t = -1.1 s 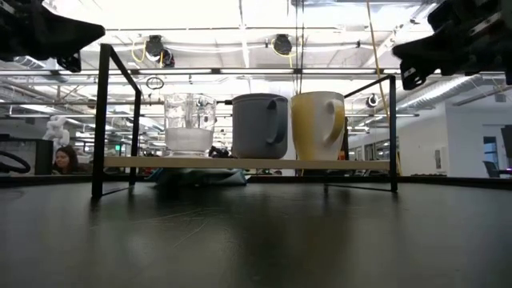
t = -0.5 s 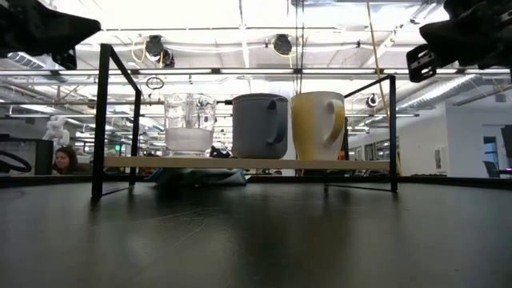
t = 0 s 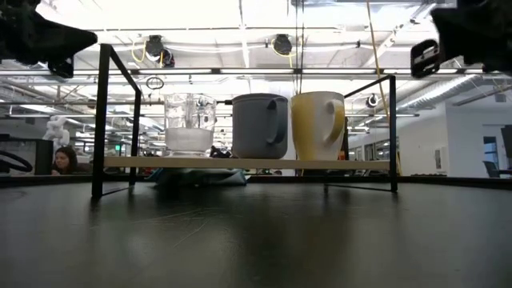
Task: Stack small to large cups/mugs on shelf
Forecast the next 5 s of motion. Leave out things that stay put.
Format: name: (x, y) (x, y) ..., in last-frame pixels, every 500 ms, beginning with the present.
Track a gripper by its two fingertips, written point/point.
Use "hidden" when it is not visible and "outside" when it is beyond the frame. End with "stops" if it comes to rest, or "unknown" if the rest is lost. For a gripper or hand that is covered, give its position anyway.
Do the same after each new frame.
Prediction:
left gripper: (96, 35)/(96, 40) (77, 39)/(77, 44) (70, 46)/(70, 51) (71, 59)/(70, 64) stops
right gripper: (431, 10)/(432, 15) (454, 3)/(454, 7) (448, 11)/(448, 16) (428, 24)/(428, 30) (438, 7)/(438, 12) stops

